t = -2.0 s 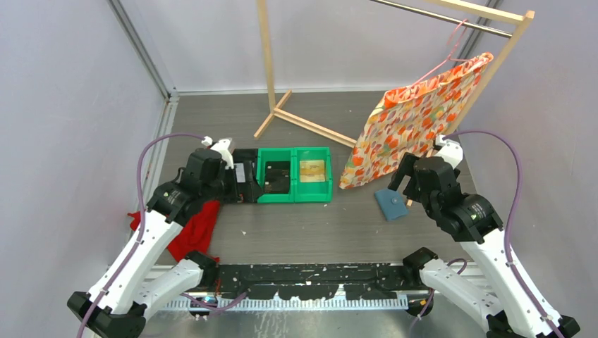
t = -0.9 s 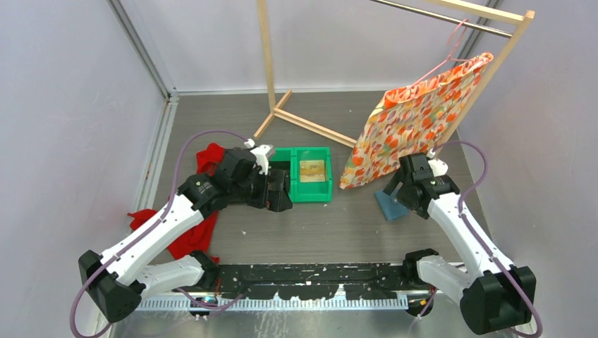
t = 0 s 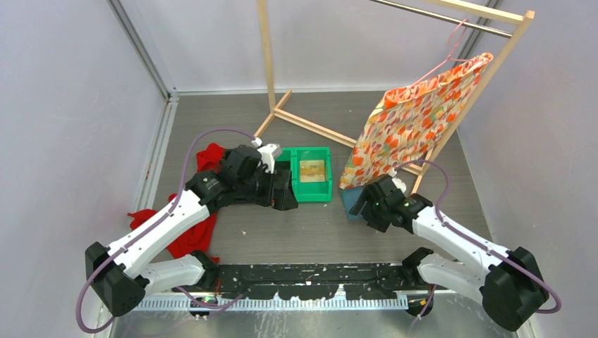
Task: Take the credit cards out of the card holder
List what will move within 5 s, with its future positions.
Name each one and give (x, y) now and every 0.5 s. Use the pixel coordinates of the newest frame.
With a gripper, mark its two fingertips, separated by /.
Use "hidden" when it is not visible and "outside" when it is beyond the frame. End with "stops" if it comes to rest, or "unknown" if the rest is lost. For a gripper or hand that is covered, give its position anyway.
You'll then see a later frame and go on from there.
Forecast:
robot's right gripper: (352, 211)/(369, 223) (365, 203)/(368, 204) (358, 200)/(367, 201) (353, 197)/(362, 197) (364, 200)/(364, 200) (358, 204)/(370, 205) (358, 204)/(368, 205) (364, 202)/(364, 202) (360, 196)/(384, 201) (358, 200)/(376, 205) (336, 224)/(351, 227)

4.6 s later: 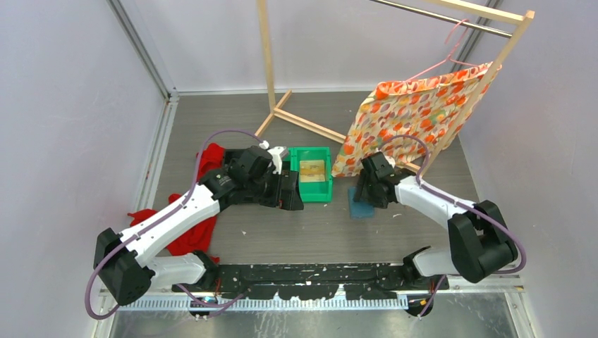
blue card holder: (362, 203) (353, 220) (346, 232) (348, 233) (350, 234) (350, 235) (350, 235) (350, 235) (346, 233) (339, 233) (333, 232)
robot's left gripper: (279, 202)/(303, 207) (283, 204)/(307, 206) (289, 212)/(312, 210) (286, 211)/(310, 209) (286, 211)/(310, 209) (286, 212)/(310, 210) (287, 213)/(311, 211) (287, 214)/(311, 211) (294, 220)/(317, 217) (306, 223)/(329, 223) (290, 219)/(315, 220)
robot's right gripper: (356, 201)/(372, 205) (335, 230)/(357, 233) (336, 223)/(354, 222) (343, 225)/(357, 224) (351, 227)/(356, 227) (352, 228)/(362, 229) (350, 231)/(359, 231) (356, 230)/(356, 230) (357, 226)/(358, 226) (359, 227)/(359, 227) (343, 217)/(343, 217)

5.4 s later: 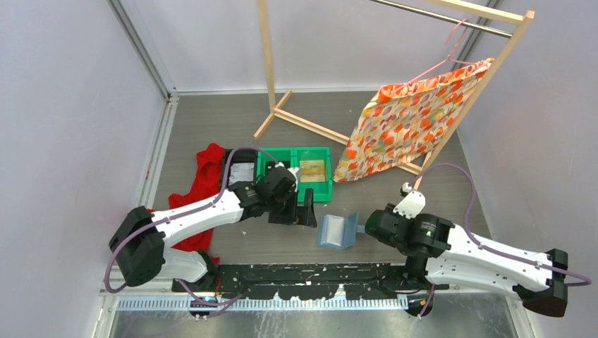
robot's left gripper: (291, 223)/(316, 224) (292, 222)/(316, 224) (288, 222)/(313, 223) (273, 217)/(299, 217) (279, 221)/(303, 222) (306, 224)/(325, 224) (343, 228)/(359, 231) (357, 234)/(372, 237) (360, 229)/(378, 234) (320, 196)/(340, 200) (285, 205)/(306, 203)
robot's right gripper: (376, 228)/(382, 231) (351, 210)/(364, 213) (324, 214)/(333, 215) (316, 223)/(325, 223) (343, 226)/(351, 227) (362, 215)/(372, 217) (380, 215)/(391, 219) (385, 216)/(395, 220) (387, 220)/(391, 222) (349, 222)/(349, 222) (327, 232)/(327, 232)

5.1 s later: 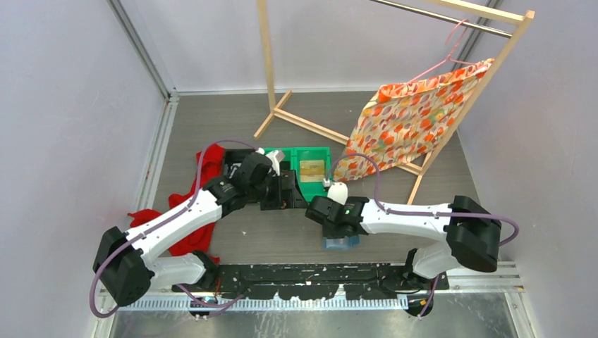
blue card holder: (342, 233) (345, 233) (347, 233) (347, 233) (347, 233) (347, 233) (351, 234) (357, 234) stops
robot's left gripper: (286, 207)/(307, 205) (291, 209)/(311, 206) (301, 224)/(321, 223) (320, 232)/(334, 232) (339, 231)/(343, 231) (333, 224)/(345, 224) (331, 230)/(341, 230) (343, 231)/(349, 231) (352, 227)/(358, 227) (361, 224)/(365, 223) (352, 226)/(362, 226)
robot's right gripper: (330, 232)/(330, 232) (353, 234)/(353, 234) (369, 237)/(369, 237) (368, 237)/(368, 237) (366, 235)/(366, 235) (367, 235)/(367, 235) (367, 236)/(368, 236) (367, 236)/(368, 236) (371, 233)/(372, 233) stops

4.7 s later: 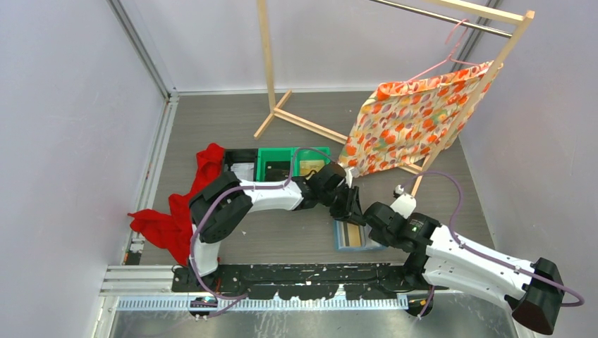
blue card holder: (361, 234) (360, 235) (348, 237) (331, 242) (326, 244) stops
robot's left gripper: (360, 224)/(366, 224) (353, 226)/(357, 226) (348, 227)/(349, 227) (319, 233)/(323, 234) (303, 231)/(311, 233) (309, 235)/(314, 235) (314, 237)/(318, 237) (312, 230)/(316, 230) (321, 235)/(324, 235) (312, 231)/(318, 230) (308, 236)/(314, 235)
robot's right gripper: (372, 233)/(375, 234) (367, 229)/(374, 233) (359, 229)/(368, 233) (348, 229)/(349, 230) (338, 226)/(341, 227) (331, 231)/(333, 231) (344, 241)/(346, 241) (337, 239)/(339, 240) stops

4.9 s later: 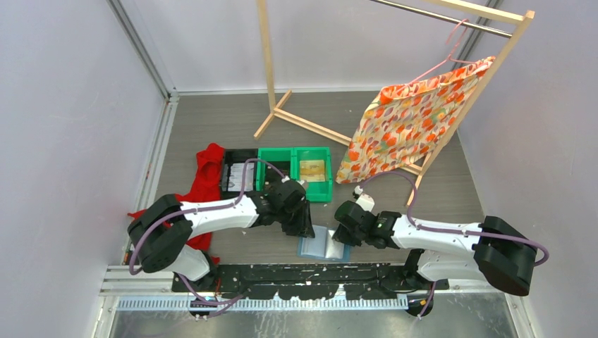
robot's left gripper: (308, 235)/(314, 235) (311, 237)/(317, 236) (312, 237)/(316, 237) (324, 233)/(327, 233) (332, 237)/(335, 236) (346, 238)/(352, 238) (341, 241)/(347, 240) (344, 232)/(351, 232) (326, 223)/(333, 224) (303, 240)/(311, 239) (305, 238)/(311, 237)
robot's right gripper: (335, 238)/(336, 239) (335, 238)/(336, 239) (335, 238)/(336, 239) (335, 237)/(337, 238) (349, 234)/(350, 235) (347, 226)/(348, 227) (341, 226)/(343, 227) (349, 227)/(351, 228) (336, 228)/(340, 229) (329, 236)/(335, 239) (326, 236)/(329, 239)

